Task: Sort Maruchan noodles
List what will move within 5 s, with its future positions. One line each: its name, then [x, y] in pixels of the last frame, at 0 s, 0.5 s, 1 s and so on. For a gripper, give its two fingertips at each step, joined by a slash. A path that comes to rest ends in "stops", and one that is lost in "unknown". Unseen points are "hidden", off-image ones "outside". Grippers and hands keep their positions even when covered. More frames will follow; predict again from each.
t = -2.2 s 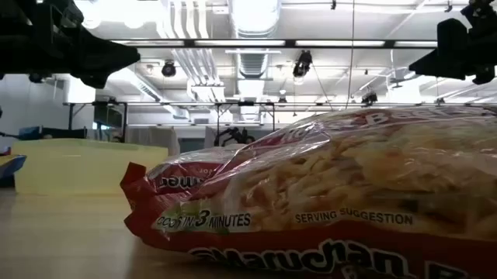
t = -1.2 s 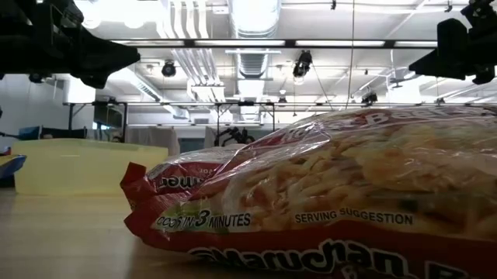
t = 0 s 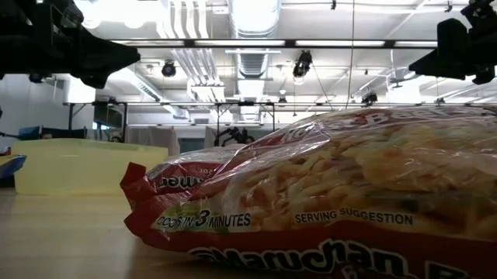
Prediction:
robot's left gripper: [141, 57]/[138, 54] [141, 57]/[138, 54] [141, 57]/[138, 54] [141, 46]/[138, 41] [139, 34]/[138, 28] [148, 77]/[151, 74] [146, 85]/[149, 77] [97, 104]/[98, 97] outside outside outside

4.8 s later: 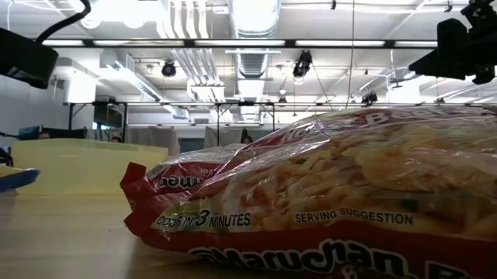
blue Maruchan soy sauce noodle packet: [9, 178] [17, 158] [25, 138] [33, 118] [116, 64] [112, 71] [84, 86] [80, 104] [83, 120] [86, 131] [84, 140]
robot's left gripper: outside outside outside [63, 56]/[63, 56] [132, 22]/[132, 22] [119, 37]/[119, 37] [95, 53]/[95, 53] [92, 74]/[93, 74] [102, 93]/[103, 94] [104, 106]/[104, 106] [105, 114]/[106, 115]

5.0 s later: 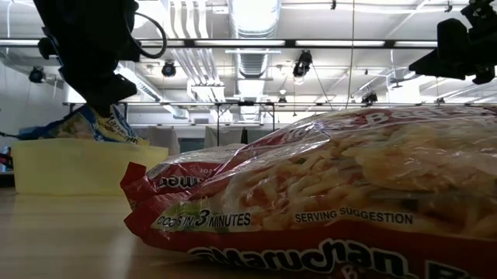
blue Maruchan soy sauce noodle packet: [84, 140] [83, 148] [83, 156] [82, 160] stops
robot's left gripper: [105, 114]/[106, 115] [104, 107]/[109, 111] [143, 98]/[147, 99] [171, 89]/[175, 86] [175, 83]/[180, 82] [177, 81]/[183, 80] [177, 82]/[182, 81] [176, 82]/[181, 81] [177, 82]/[182, 81] [177, 83]/[182, 82] [174, 86]/[179, 86]
robot's right gripper: [413, 81]/[418, 83] [413, 81]/[418, 83] [413, 81]/[418, 83] [412, 81]/[416, 80] [412, 83]/[415, 76] [411, 82]/[415, 76] [417, 11]/[417, 8] outside outside outside [395, 13]/[394, 25]

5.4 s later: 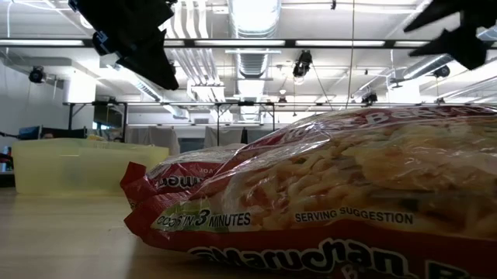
robot's right gripper: [407, 58]/[412, 77] [412, 115]/[422, 124] [402, 155]/[415, 155] [408, 187]/[419, 185] [387, 150]/[397, 152] [413, 164]/[422, 161] [392, 171]/[400, 171] [388, 201]/[392, 198] [385, 190]/[385, 190] [375, 160]/[375, 160] [374, 149]/[375, 149]

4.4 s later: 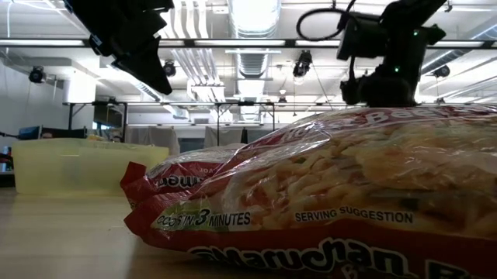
robot's left gripper: [166, 92]/[170, 92] [166, 92]/[170, 92] [210, 91]/[214, 91] [299, 118]/[304, 114] [311, 143]/[318, 138] [339, 160]/[354, 151] [351, 169]/[367, 159] [357, 165]/[362, 162] [369, 137]/[371, 136] [369, 122]/[371, 120] [356, 102]/[362, 97]
robot's right gripper: [377, 167]/[377, 167] [372, 146]/[372, 146] [388, 154]/[394, 159] [408, 158]/[418, 162] [422, 174]/[437, 178] [425, 188]/[443, 192] [409, 194]/[424, 200] [406, 193]/[413, 196] [394, 178]/[399, 181] [384, 156]/[389, 159] [371, 134]/[376, 135]

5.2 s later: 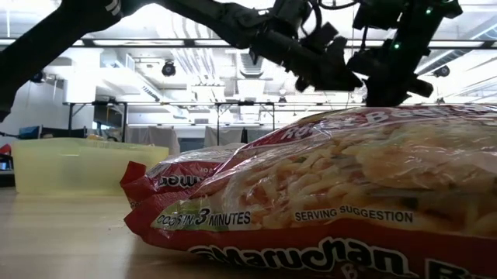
robot's left gripper: [353, 88]/[360, 84] [324, 132]/[328, 129] [336, 144]/[341, 139] [333, 156]/[340, 151] [340, 169]/[347, 164] [341, 169]/[347, 163] [340, 168]/[347, 162] [347, 137]/[350, 127] [339, 139]/[342, 127] stops
robot's right gripper: [369, 130]/[373, 131] [373, 131]/[377, 133] [397, 155]/[411, 157] [390, 187]/[406, 187] [374, 194]/[387, 194] [370, 185]/[374, 186] [370, 178]/[371, 178] [365, 161]/[366, 161] [362, 141]/[363, 142] [361, 115]/[362, 115] [372, 129]/[373, 128]

